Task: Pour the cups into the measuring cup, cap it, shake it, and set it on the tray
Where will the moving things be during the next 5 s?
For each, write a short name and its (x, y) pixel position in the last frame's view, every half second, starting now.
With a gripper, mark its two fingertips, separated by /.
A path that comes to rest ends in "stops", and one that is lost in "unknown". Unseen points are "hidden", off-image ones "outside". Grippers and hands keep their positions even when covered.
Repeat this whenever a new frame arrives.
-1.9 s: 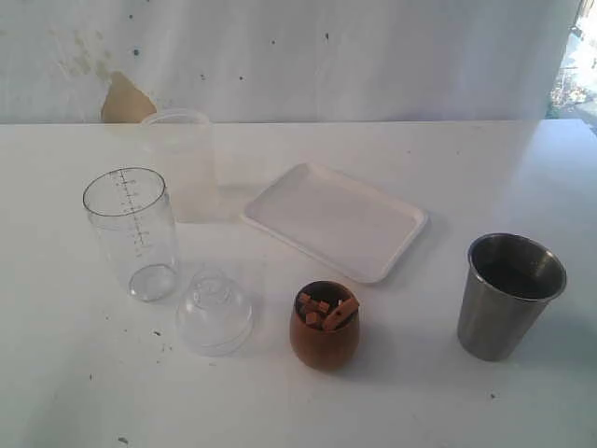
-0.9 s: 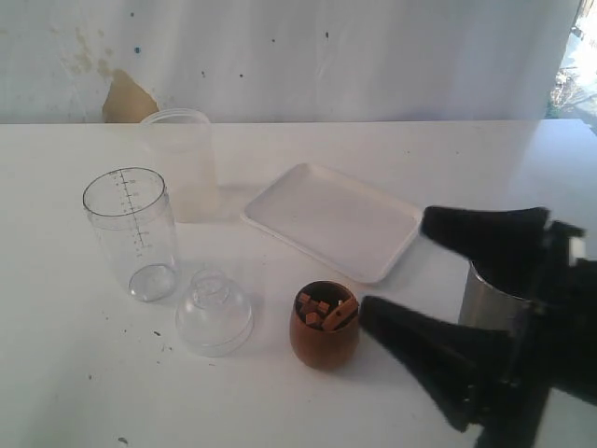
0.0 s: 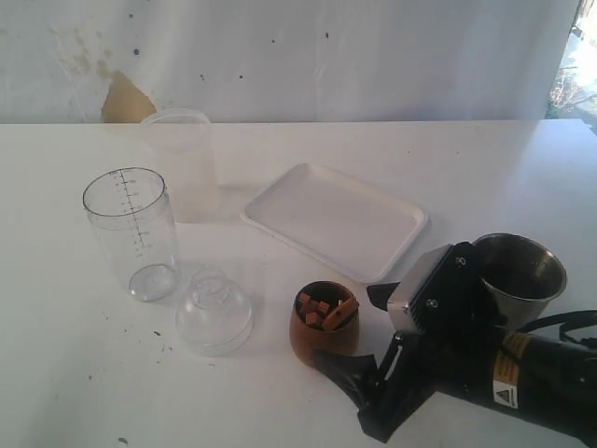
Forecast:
brown wooden cup: (325, 326) (320, 323) (317, 322) (317, 318) (294, 235) (220, 151) (154, 132) (141, 122) (139, 117) (130, 117) (120, 118)
brown and gold pieces: (326, 313) (320, 311) (316, 309) (314, 306) (290, 225) (215, 139) (142, 126) (129, 124) hidden hidden (101, 129)
robot's right gripper: (314, 357)/(364, 298) (302, 365)/(349, 310) (291, 346)/(336, 295) (292, 346)/(331, 300) (284, 292)/(326, 246) (185, 172)/(235, 130) (164, 157)/(199, 103) (148, 145)/(166, 79) (156, 154)/(157, 88) (158, 150)/(144, 85) (153, 153)/(123, 91)

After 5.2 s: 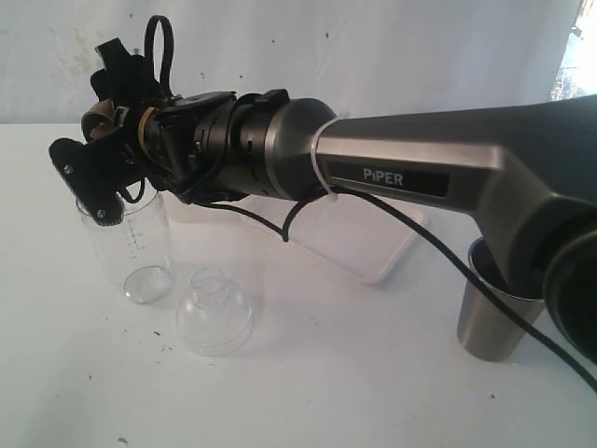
brown wooden cup: (117, 119) (107, 123) (114, 115) (113, 109) (101, 107) (104, 104) (84, 98) (49, 93) hidden hidden (480, 118)
brown and gold pieces: (101, 129) (93, 138) (145, 269) (143, 276) stops
robot's right gripper: (153, 149)/(118, 89) (151, 148)/(107, 93) (155, 143)/(104, 93) (155, 127)/(96, 84) (140, 123)/(74, 84) (141, 123)/(75, 84) (146, 121)/(83, 78) (19, 96)/outside outside outside (449, 129)/(494, 123)

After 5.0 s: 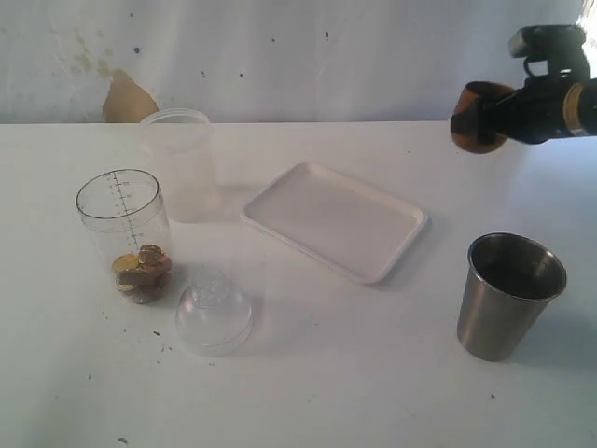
brown wooden cup: (480, 118) (451, 147) (454, 187) stops
robot's right gripper: (449, 129)/(494, 123) (423, 148)/(476, 135) (415, 147)/(471, 134) (390, 77)/(442, 57) (430, 61)/(481, 61) (480, 109)/(560, 95) (479, 234)/(563, 224) (478, 268)/(565, 251) (472, 283)/(555, 265) (461, 303)/(539, 282) (454, 316)/(528, 295)

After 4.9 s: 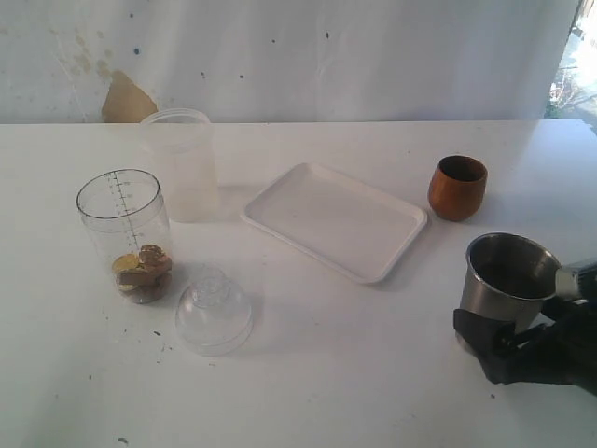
stainless steel cup: (506, 295) (506, 295) (506, 295) (505, 294) (507, 292) (510, 286) (462, 242) (346, 144) (237, 126) (195, 138) (189, 133)
robot's right gripper: (455, 316)/(529, 295) (445, 335)/(513, 311) (447, 311)/(516, 283) (448, 307)/(518, 280) (449, 306)/(518, 280) (459, 300)/(509, 284) (448, 233)/(496, 224) (304, 161)/(352, 138) (206, 146)/(255, 121) (177, 163)/(222, 129) (183, 155)/(223, 113)

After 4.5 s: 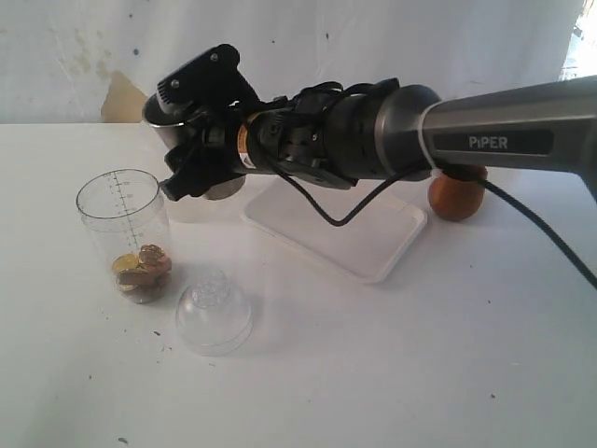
stainless steel cup: (195, 138) (189, 133) (184, 127) (182, 125) (180, 123) (174, 120) (170, 120) stops
robot's right gripper: (177, 163)/(222, 129) (183, 155)/(223, 113) (175, 159)/(205, 107) (181, 162)/(200, 104) (182, 160)/(196, 100) (180, 157)/(189, 97) (178, 155)/(180, 93) (180, 155)/(174, 92) (180, 152)/(169, 90) (181, 152)/(168, 90) (177, 153)/(173, 90)

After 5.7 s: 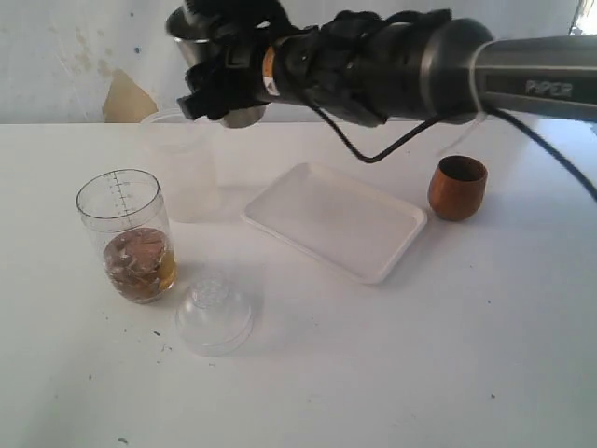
stainless steel cup: (222, 63) (407, 109) (440, 188) (450, 217) (465, 235) (473, 241) (477, 239) stops
robot's right gripper: (196, 85)/(247, 57) (372, 97)/(424, 86) (397, 210)/(443, 185) (426, 235)/(473, 214) (432, 246)/(477, 228) (432, 250)/(478, 234) (428, 255)/(492, 230) (441, 249)/(510, 227) (445, 276)/(515, 255) (456, 255)/(537, 228) (502, 147)/outside

